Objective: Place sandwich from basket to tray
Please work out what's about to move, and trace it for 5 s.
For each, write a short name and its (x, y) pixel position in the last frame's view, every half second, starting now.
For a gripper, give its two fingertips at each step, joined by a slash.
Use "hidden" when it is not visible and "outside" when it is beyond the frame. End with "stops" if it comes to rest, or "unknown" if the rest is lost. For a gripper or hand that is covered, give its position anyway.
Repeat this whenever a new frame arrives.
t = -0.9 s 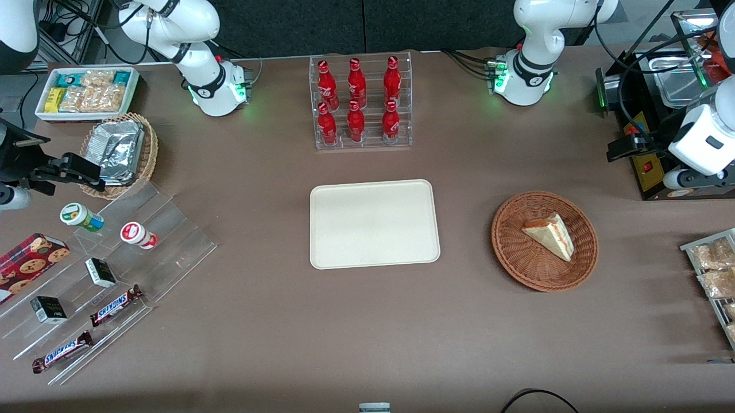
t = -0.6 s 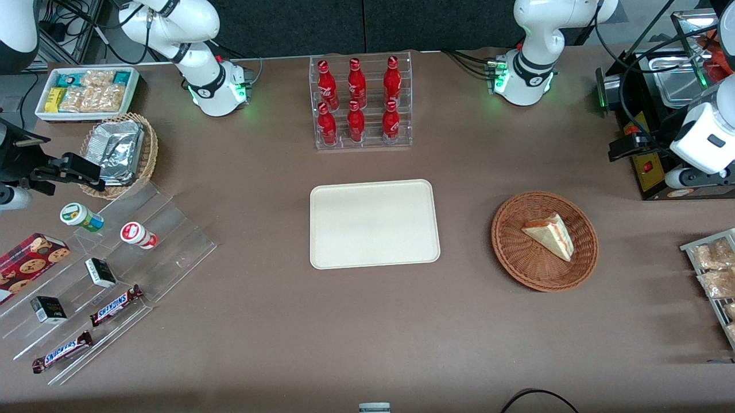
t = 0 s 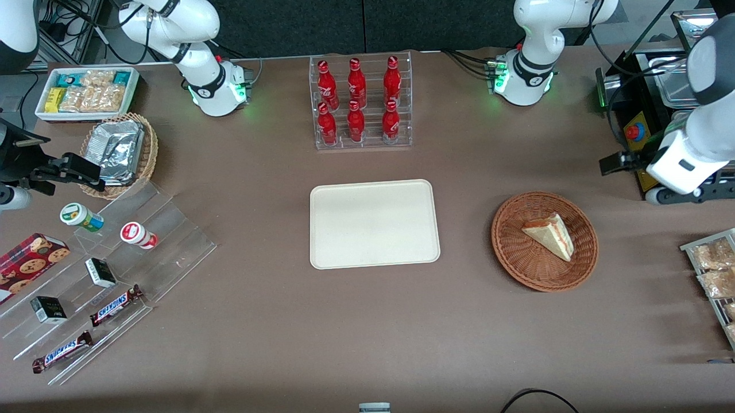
triangular sandwich: (551, 235) (551, 235) (551, 235) (551, 235) (550, 235) (548, 235) (545, 235) (529, 234) (470, 230) (410, 234) (376, 225)
gripper: (604, 171)/(648, 166) (573, 203)/(609, 193) (553, 224)/(583, 209) (548, 232)/(573, 215) (545, 239)/(568, 221) (544, 237)/(559, 222) (546, 233)/(552, 225) (533, 230)/(537, 226) (465, 218)/(470, 215) (406, 219)/(412, 218) (376, 212)/(382, 212)

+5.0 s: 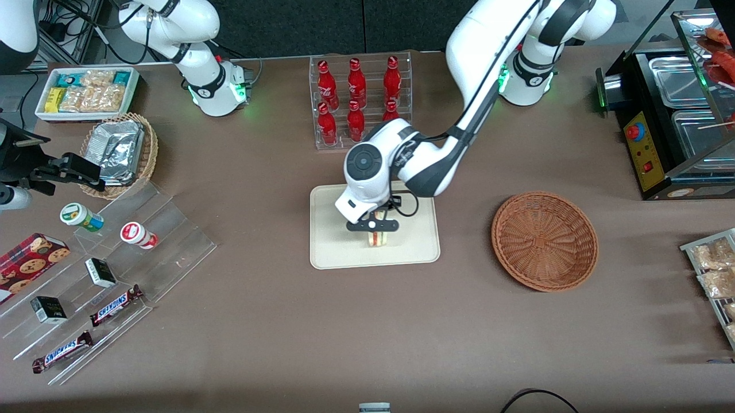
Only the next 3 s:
gripper: (376, 212)/(382, 212) (370, 211)/(375, 211) (369, 214)/(377, 214) (359, 214)/(387, 214) (365, 222)/(396, 219) (410, 238)/(444, 231) (459, 237)/(495, 229)

